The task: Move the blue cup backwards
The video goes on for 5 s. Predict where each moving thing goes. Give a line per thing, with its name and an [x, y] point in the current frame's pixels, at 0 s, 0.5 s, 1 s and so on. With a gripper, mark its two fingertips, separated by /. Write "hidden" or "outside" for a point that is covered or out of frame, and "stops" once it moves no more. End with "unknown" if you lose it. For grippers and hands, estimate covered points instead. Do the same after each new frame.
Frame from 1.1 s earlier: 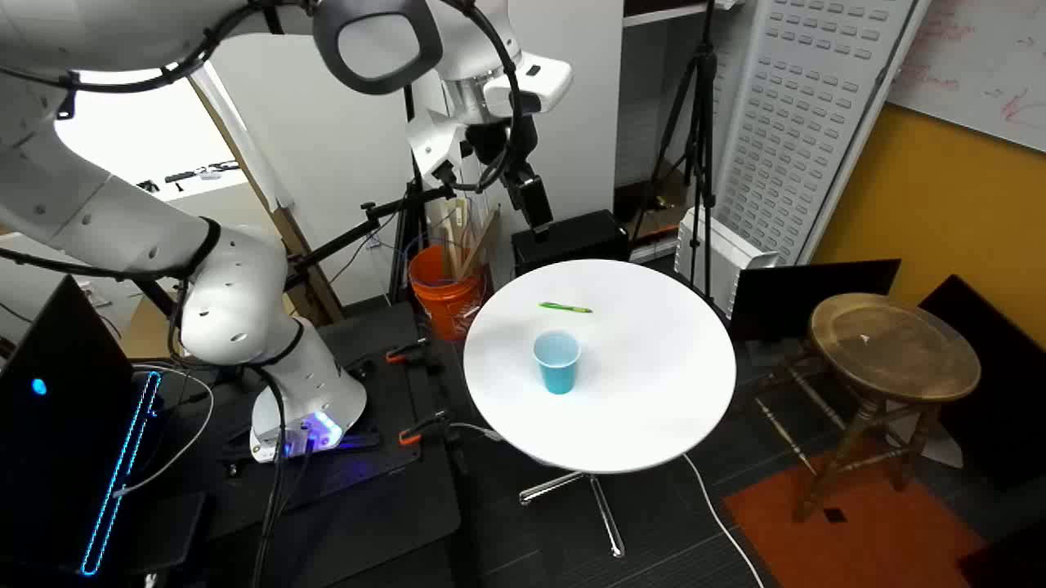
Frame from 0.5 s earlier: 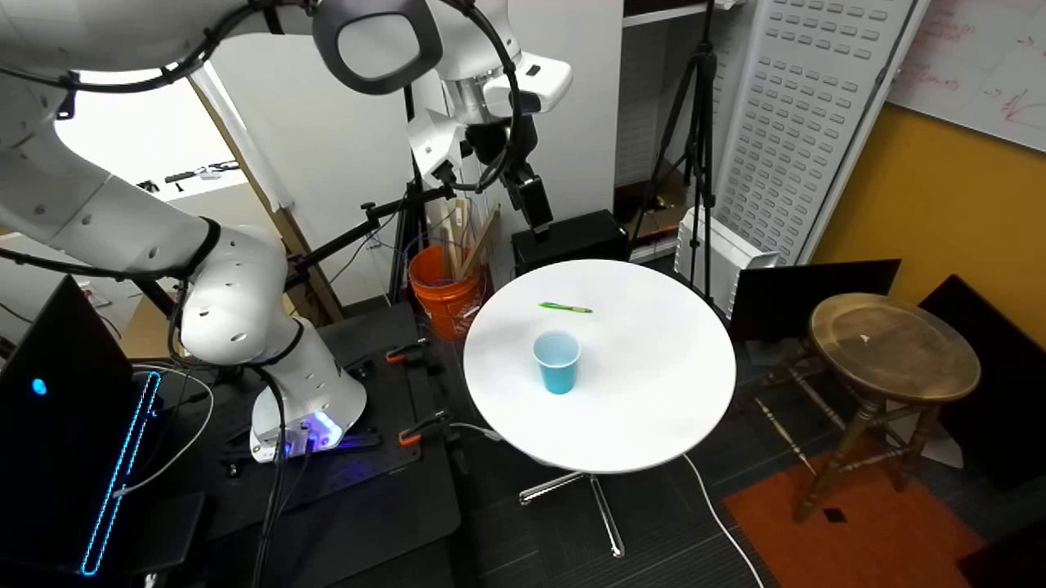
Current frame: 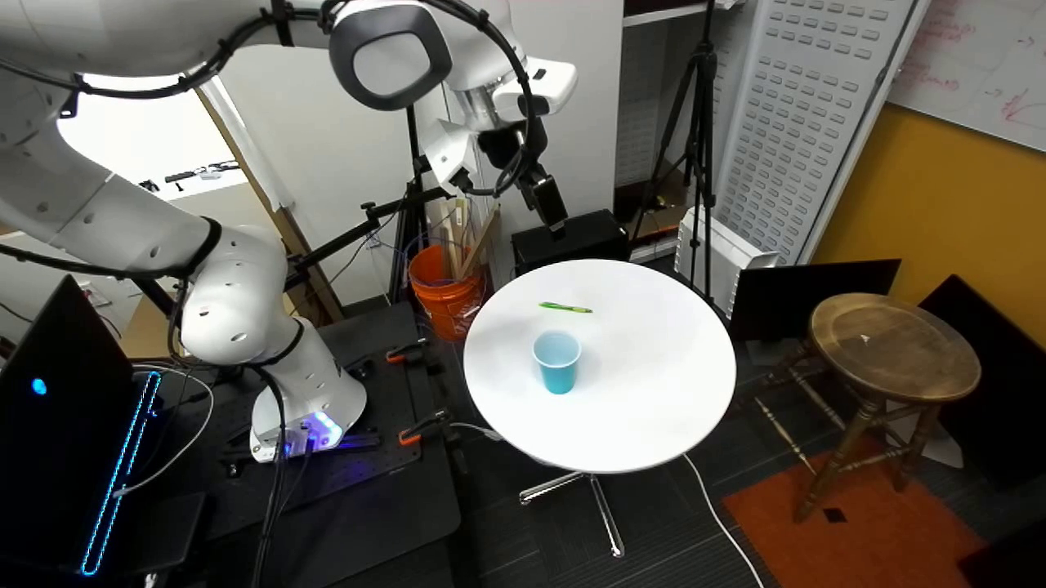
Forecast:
gripper: [561, 236]/[537, 208] [580, 260]/[555, 233] [583, 286]/[557, 260] [581, 293]/[555, 268] [572, 303]/[546, 277] [566, 317]/[541, 293] [569, 333]/[544, 308] [570, 342]/[545, 318] [562, 347]/[545, 330] [555, 342]/[552, 339] [564, 336]/[563, 335]

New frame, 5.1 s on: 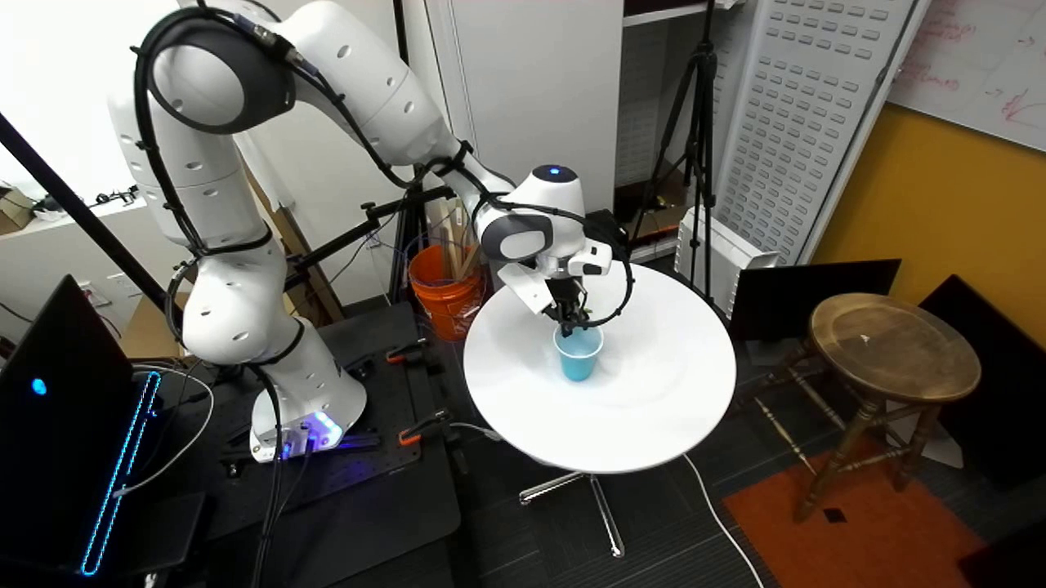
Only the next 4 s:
blue plastic cup: [577, 350] [625, 332] [662, 316] [674, 312] [669, 322] stops
gripper: [568, 335]/[567, 333] [613, 317]/[612, 316] [648, 301]/[646, 301] [658, 300]/[656, 300] [653, 312]/[651, 311] [666, 316]/[644, 311] [669, 307]/[630, 297] [660, 291]/[626, 279] [649, 276]/[618, 261]

